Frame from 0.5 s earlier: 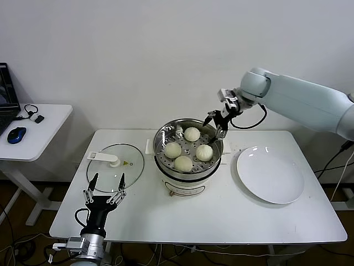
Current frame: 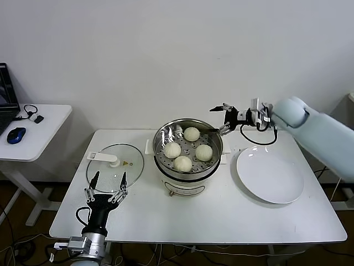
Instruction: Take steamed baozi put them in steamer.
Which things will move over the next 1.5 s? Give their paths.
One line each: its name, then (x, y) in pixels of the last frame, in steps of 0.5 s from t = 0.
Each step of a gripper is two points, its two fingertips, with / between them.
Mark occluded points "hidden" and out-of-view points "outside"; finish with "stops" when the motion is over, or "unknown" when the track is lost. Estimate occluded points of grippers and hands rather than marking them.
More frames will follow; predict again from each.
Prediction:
robot's left gripper: (99, 169)/(125, 170) (102, 170)/(128, 171) (101, 173)/(127, 173) (96, 175)/(122, 175)
robot's right gripper: (210, 111)/(206, 131) (236, 111)/(220, 125) (264, 147)/(244, 153) (266, 171)/(245, 175)

